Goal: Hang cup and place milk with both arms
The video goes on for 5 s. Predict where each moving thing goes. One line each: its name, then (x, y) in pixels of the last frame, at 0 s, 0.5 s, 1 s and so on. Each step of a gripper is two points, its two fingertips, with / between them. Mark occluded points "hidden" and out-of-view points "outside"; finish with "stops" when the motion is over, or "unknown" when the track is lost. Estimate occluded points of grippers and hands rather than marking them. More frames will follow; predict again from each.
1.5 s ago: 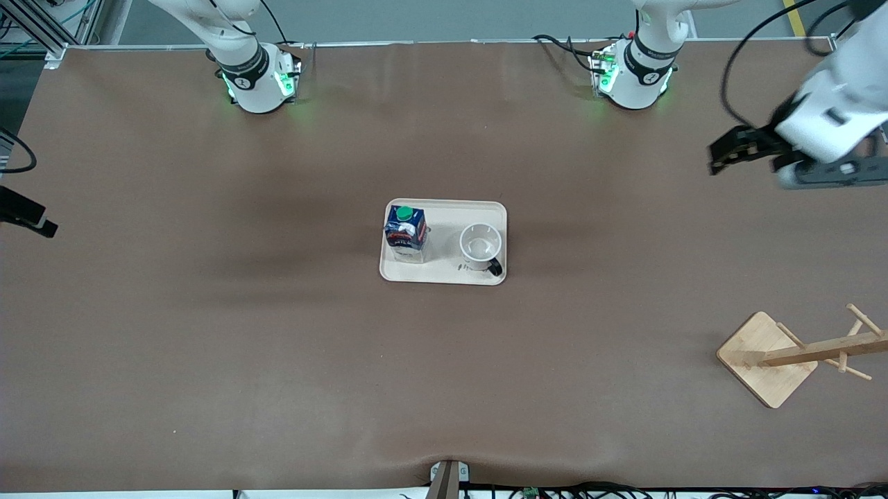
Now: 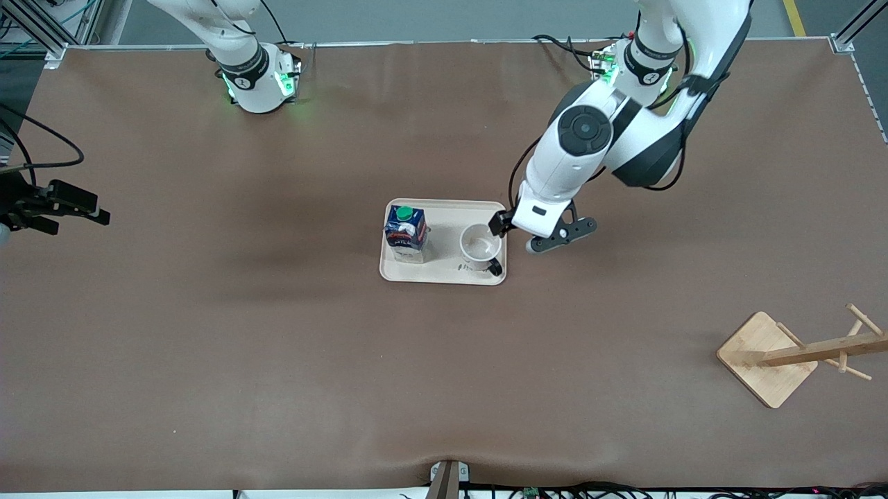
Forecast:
white smiley mug with black handle: (480, 247) (480, 247) (480, 247) (479, 244) (480, 250) (549, 261) (641, 268) (729, 273) (768, 272) (796, 270) (818, 274)
blue milk carton: (407, 233) (407, 233) (407, 233) (407, 233) (407, 233) (407, 233) (407, 233) (407, 233) (408, 233) (389, 240) (327, 252)
robot's left gripper: (500, 233)/(537, 219) (488, 238)/(520, 222) (493, 238)/(510, 228) (494, 234)/(498, 232) (492, 238)/(494, 237) (561, 251)/(563, 250) (671, 262)/(673, 261) (754, 268)/(757, 267) (795, 269)/(799, 269) (822, 267)/(825, 268) (848, 273)/(851, 274)
robot's right gripper: (59, 229)/(106, 220) (94, 228)/(138, 217) (102, 208)/(142, 199) (131, 206)/(172, 202) (180, 226)/(223, 227) (269, 212)/(313, 219) (361, 207)/(400, 221) (382, 207)/(420, 219) (387, 211)/(421, 221) (385, 219)/(410, 227) (306, 224)/(328, 234)

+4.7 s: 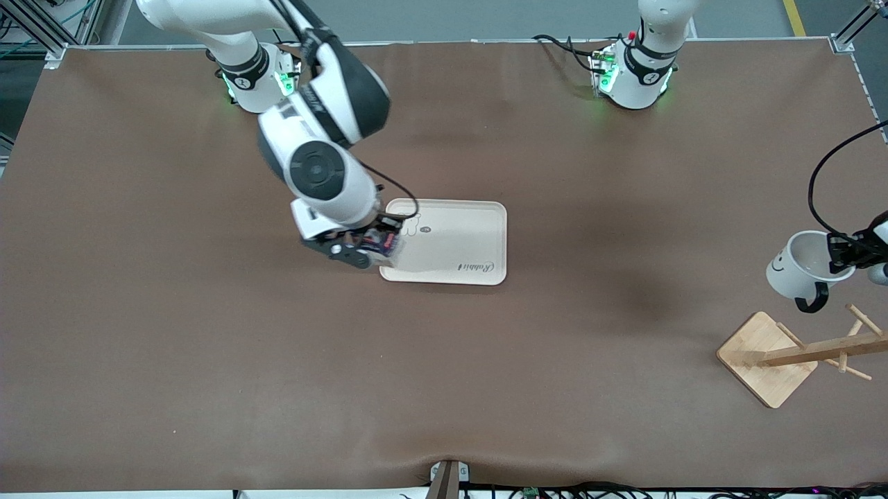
white smiley mug with black handle: (806, 269) (826, 278) (833, 291) (831, 309) (829, 326) (828, 330) (829, 324) (834, 315) (835, 314) (828, 323) (829, 324)
blue milk carton: (380, 244) (294, 258) (243, 262) (217, 260) (191, 257) (183, 254) stops
robot's left gripper: (833, 268)/(836, 269) (855, 277)/(859, 278) (866, 285)/(869, 286) (878, 290)/(881, 291) (873, 298)/outside (855, 300)/outside (833, 292)/outside (838, 279)/outside (837, 268)/outside (824, 228)/outside (783, 200)/(850, 197)
robot's right gripper: (363, 217)/(387, 226) (268, 236)/(291, 246) (180, 240)/(204, 246) (157, 242)/(178, 246) (151, 239)/(171, 243) (144, 240)/(176, 247) (122, 242)/(161, 250) (55, 242)/(104, 250) (12, 241)/(70, 247) (39, 184)/(99, 187) (60, 160)/(115, 162)

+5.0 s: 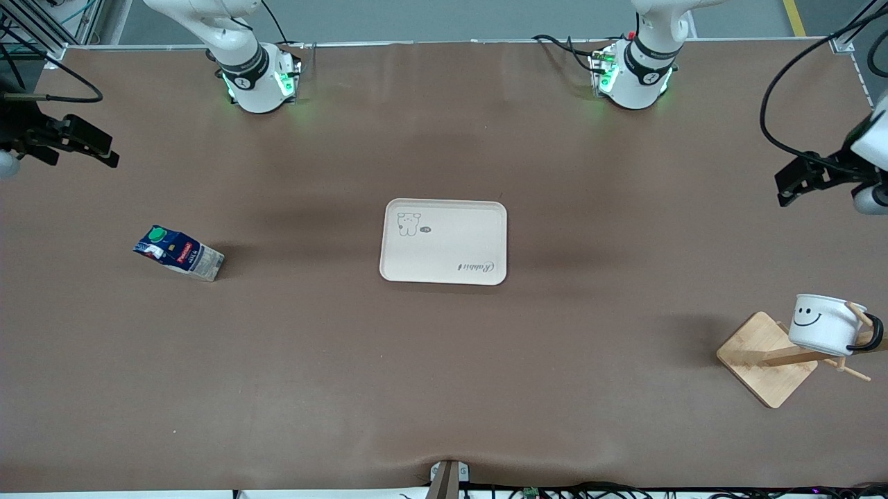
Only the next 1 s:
robot's left gripper: (784, 202)/(852, 199) (763, 170)/(829, 168) (743, 154)/(804, 154)
robot's right gripper: (58, 160)/(114, 162) (41, 153)/(95, 157) (33, 151)/(89, 155)

